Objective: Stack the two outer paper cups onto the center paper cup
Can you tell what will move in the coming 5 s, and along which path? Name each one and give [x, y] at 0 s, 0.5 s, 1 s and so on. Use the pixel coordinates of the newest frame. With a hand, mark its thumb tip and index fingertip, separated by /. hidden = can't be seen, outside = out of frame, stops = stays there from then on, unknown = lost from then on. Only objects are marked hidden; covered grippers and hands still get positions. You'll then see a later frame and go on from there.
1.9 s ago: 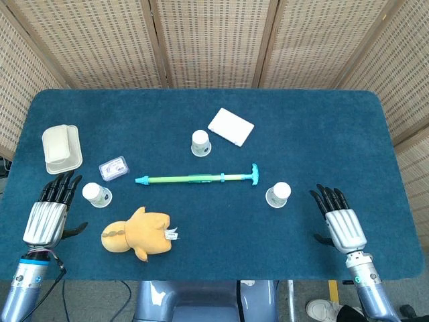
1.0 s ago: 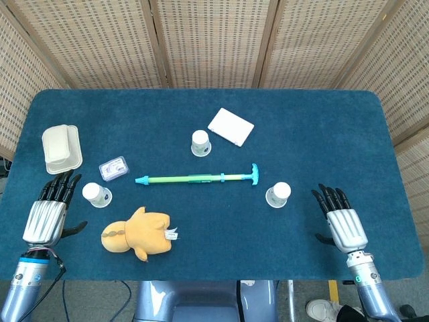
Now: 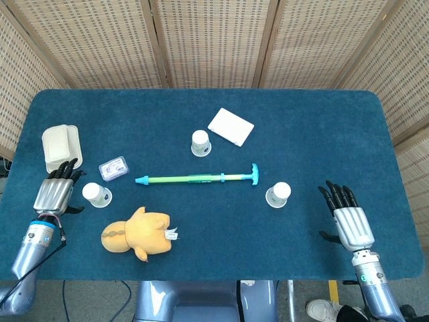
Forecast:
white paper cup: [97, 195] [98, 195] [105, 190] [137, 159] [169, 145] [192, 139] [198, 135] [204, 136] [200, 140] stops
left robot hand: [84, 207]/[86, 173] [93, 208]/[94, 180] [102, 199]/[102, 176] [134, 168]/[135, 144] [166, 155]/[169, 129] [189, 148]/[193, 123] [195, 144]/[199, 120] [198, 148]/[206, 113] [198, 155]/[205, 116] [151, 180]/[152, 138] [97, 217]/[92, 174]
right robot hand: [320, 231]/[318, 187] [321, 231]/[320, 186] [321, 231]/[320, 186] [323, 230]/[324, 185] [329, 228]/[332, 182] [334, 225]/[338, 181] [336, 224]/[342, 180] [337, 223]/[345, 178] [337, 224]/[343, 180] [335, 224]/[340, 181] [322, 215]/[323, 179]

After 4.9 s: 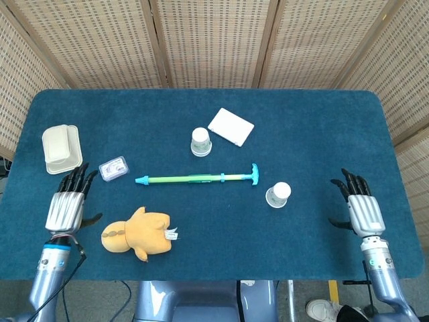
white paper cup: [278, 195] [278, 195] [278, 195] [278, 195] [279, 195] [274, 185] [252, 166] [226, 150] [206, 141] [199, 136] [198, 134]
left robot hand: [102, 214]/[97, 171] [78, 229]/[72, 186] [80, 230]/[75, 187] [82, 231]/[77, 188] [82, 231]/[77, 187] [81, 230]/[77, 187] [80, 229]/[75, 186] [79, 226]/[73, 183] [76, 224]/[70, 180] stops
right robot hand: [329, 219]/[331, 180] [294, 203]/[288, 172] [284, 208]/[277, 177] [279, 208]/[273, 182] [278, 205]/[274, 185] [273, 196]/[269, 178] [252, 177]/[248, 159] [227, 162]/[221, 144] [207, 152]/[200, 134] [199, 146]/[194, 129] [201, 144]/[193, 120]

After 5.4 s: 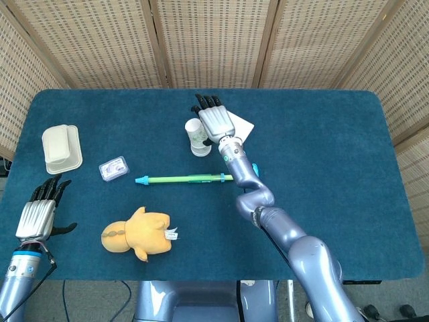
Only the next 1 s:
left robot hand: [76, 224]/[71, 180] [76, 224]/[70, 180] [72, 221]/[62, 174]
right robot hand: [204, 143]/[192, 109] [215, 143]/[202, 108] [276, 188]/[270, 144]

